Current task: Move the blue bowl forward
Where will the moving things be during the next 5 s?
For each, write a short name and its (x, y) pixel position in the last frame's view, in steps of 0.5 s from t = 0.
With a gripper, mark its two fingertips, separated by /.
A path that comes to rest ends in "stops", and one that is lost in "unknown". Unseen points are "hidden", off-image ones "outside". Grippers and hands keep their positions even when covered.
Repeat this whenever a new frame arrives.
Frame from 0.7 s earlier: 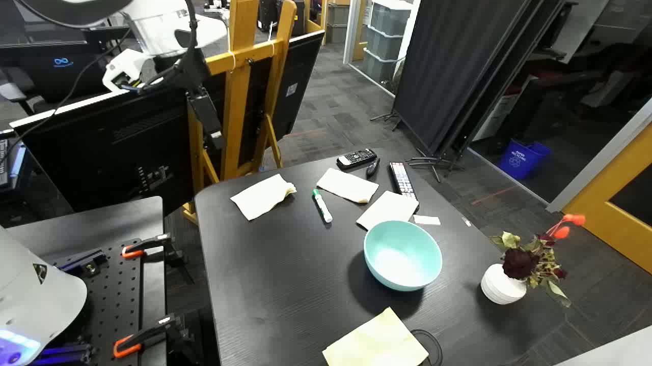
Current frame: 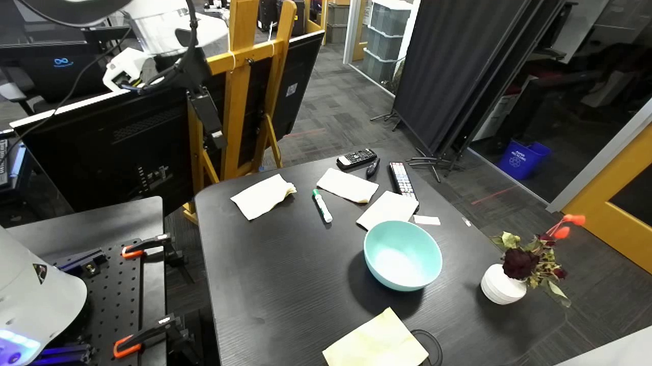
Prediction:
gripper: (224, 144)/(215, 127) (251, 139)/(249, 117) (287, 161)/(299, 132) (302, 201)/(332, 171) (317, 232)/(359, 207) (323, 237)/(366, 213) (318, 253)/(361, 232) (329, 261)/(370, 244) (338, 272)/(377, 256) (342, 271)/(379, 256) (349, 268)/(376, 257)

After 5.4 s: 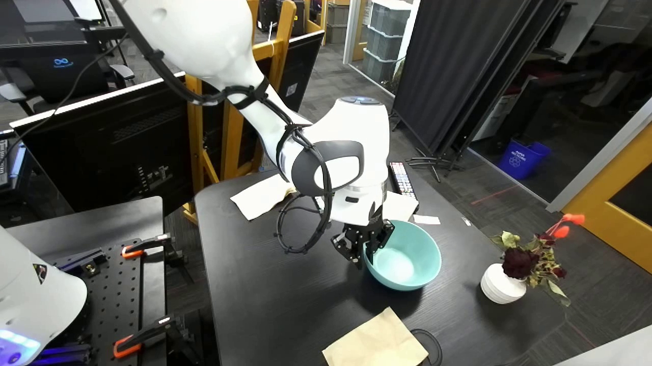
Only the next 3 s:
light blue bowl: (401, 255) (388, 259) (375, 264) (341, 275) (320, 280) (304, 283) (294, 285)
gripper: (359, 266)/(370, 262) (366, 264)/(368, 264) (342, 272)/(344, 271) (305, 290)/(307, 289) (269, 301)/(271, 299) (246, 308)/(264, 293) (246, 298)/(286, 266)

